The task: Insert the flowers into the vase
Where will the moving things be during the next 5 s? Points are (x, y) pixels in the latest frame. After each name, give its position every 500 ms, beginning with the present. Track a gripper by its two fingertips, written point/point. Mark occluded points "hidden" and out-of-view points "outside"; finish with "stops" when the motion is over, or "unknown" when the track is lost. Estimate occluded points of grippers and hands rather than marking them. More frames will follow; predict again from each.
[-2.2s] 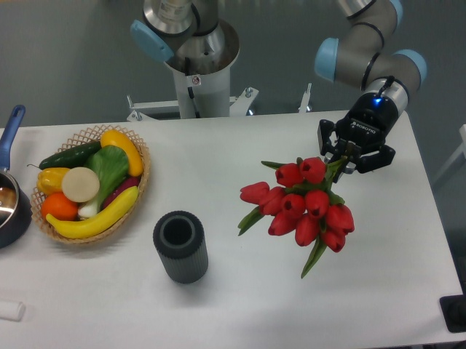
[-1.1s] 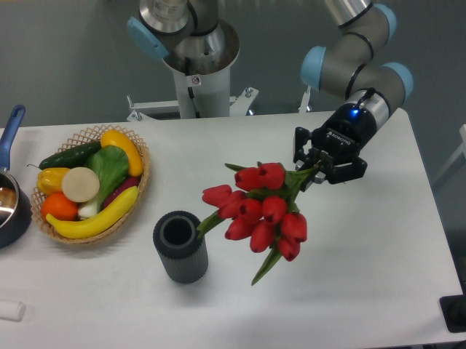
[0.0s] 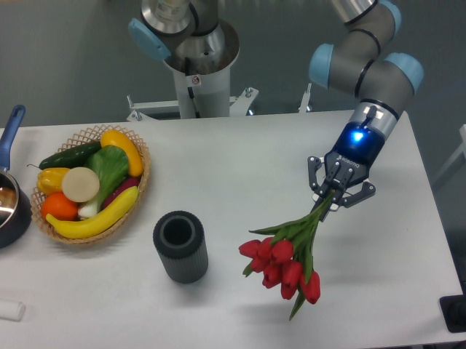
red tulip bouquet: (290, 254) (292, 258) (294, 260) (297, 256) (300, 252) (303, 245) (308, 238) (315, 237) (324, 246) (332, 253) (336, 254)
gripper: (322, 220)/(312, 215) (321, 224)/(312, 219) (320, 229)/(312, 223) (320, 228)/(311, 223) (324, 224)/(315, 218) (330, 215)/(321, 210) (334, 209)/(326, 204) (336, 208)/(329, 204) (346, 213)/(340, 211) (349, 219)/(341, 216) (341, 221)/(333, 218)

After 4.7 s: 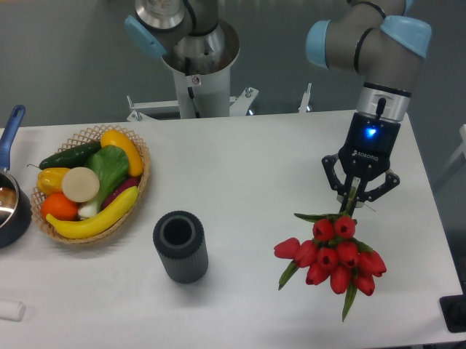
red tulip bouquet: (336, 253) (336, 255) (288, 244) (217, 208) (150, 190) (119, 193) (113, 204) (124, 218) (143, 228) (158, 237) (163, 237)
gripper: (348, 218)/(341, 215) (347, 220)/(339, 218) (305, 221)/(297, 217) (244, 211)/(237, 205) (182, 205)/(176, 197) (151, 207)/(146, 199) (150, 218)/(145, 210) (156, 226)/(150, 216) (170, 232)/(163, 222) (181, 238)/(172, 225) (208, 244)/(179, 207)

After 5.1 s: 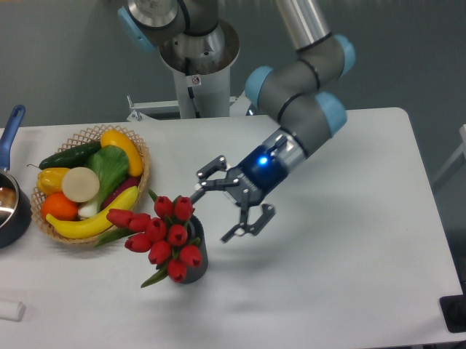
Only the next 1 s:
gripper: (216, 241)/(186, 205) (336, 192)/(294, 175) (426, 119)/(378, 116)

